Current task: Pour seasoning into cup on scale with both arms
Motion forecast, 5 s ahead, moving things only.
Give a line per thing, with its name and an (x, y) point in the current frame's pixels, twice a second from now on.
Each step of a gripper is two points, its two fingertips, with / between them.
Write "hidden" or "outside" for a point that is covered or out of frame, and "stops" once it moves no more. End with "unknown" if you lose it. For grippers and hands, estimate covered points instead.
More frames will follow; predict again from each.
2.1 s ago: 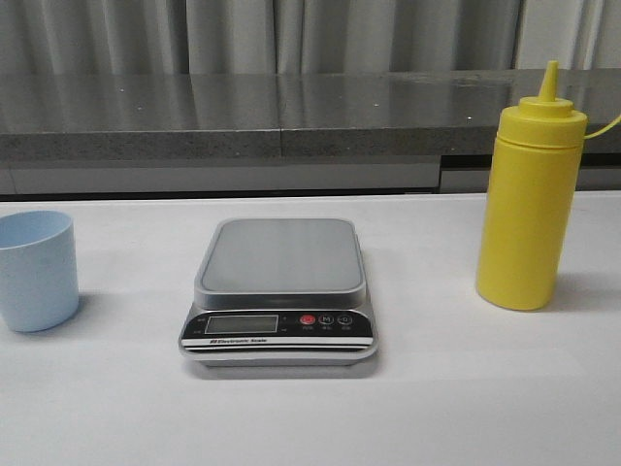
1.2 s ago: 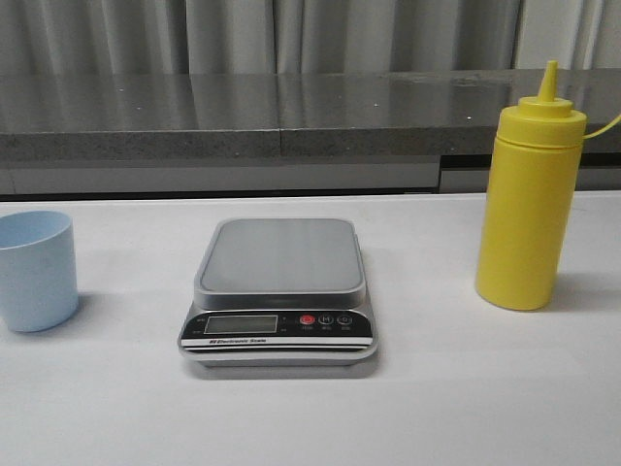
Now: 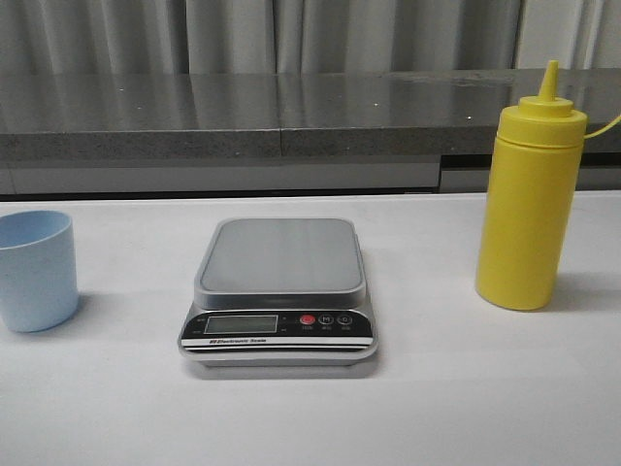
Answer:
light blue cup: (35, 271) (35, 271) (35, 271) (27, 271) (24, 260) (134, 179) (248, 162) (269, 206) (264, 206) stops
robot's left gripper: outside outside outside outside outside (108, 151)/(112, 151) (247, 168)/(252, 168) (239, 195)/(262, 199) (235, 183)/(274, 189) (221, 38)/(254, 37) outside

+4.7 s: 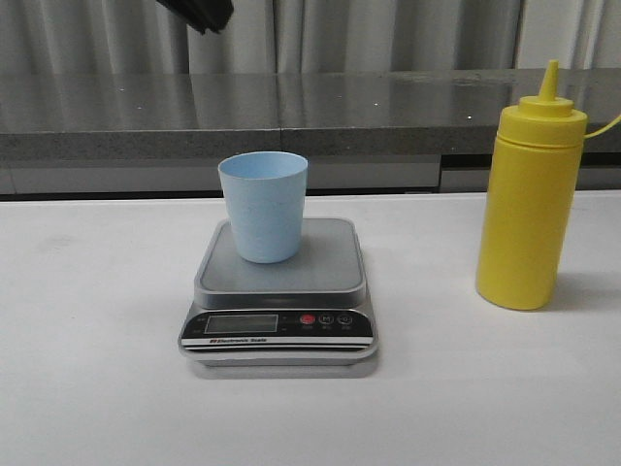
robot's left gripper: (199, 0)/outside outside outside outside outside stops
robot's right gripper: outside outside outside outside outside outside outside (544, 214)/outside (513, 210)/(585, 210) (498, 228)/(564, 227) (504, 222)/(559, 222)

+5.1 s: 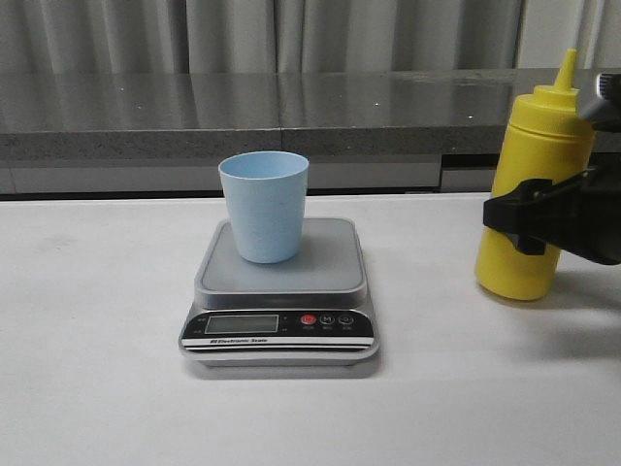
yellow squeeze bottle: (535, 190) (533, 167) (531, 143) (530, 119) (496, 82) (460, 81) (430, 83) (407, 71) (411, 125) (443, 115) (487, 113)
robot's right gripper: (504, 219)/(559, 219) (489, 180)/(541, 168) (496, 155)/(537, 118) (525, 166)/(553, 117) (497, 113)/(508, 52) (464, 119)/(466, 57) (442, 119)/(428, 59) (423, 99)/(404, 37) (413, 164)/(427, 109) (445, 121)/(486, 87) (469, 151)/(520, 132)

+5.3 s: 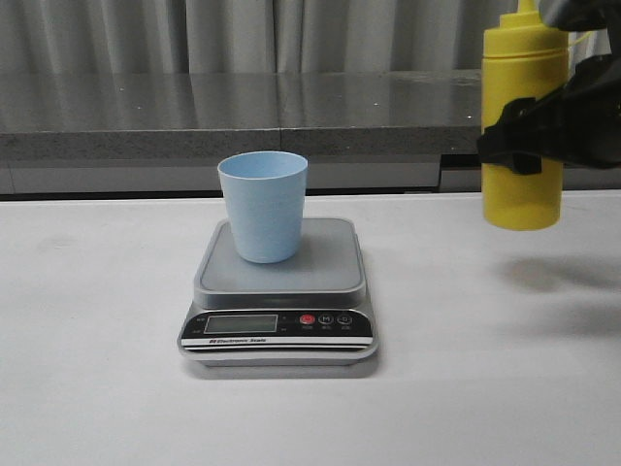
yellow squeeze bottle: (524, 119) (515, 143) (506, 167) (508, 183) (515, 191) stops
robot's right gripper: (492, 151)/(546, 143) (474, 198)/(526, 192) (473, 203)/(524, 197) (476, 214)/(530, 211) (471, 210)/(534, 206) (515, 206)/(584, 203) outside outside outside outside outside

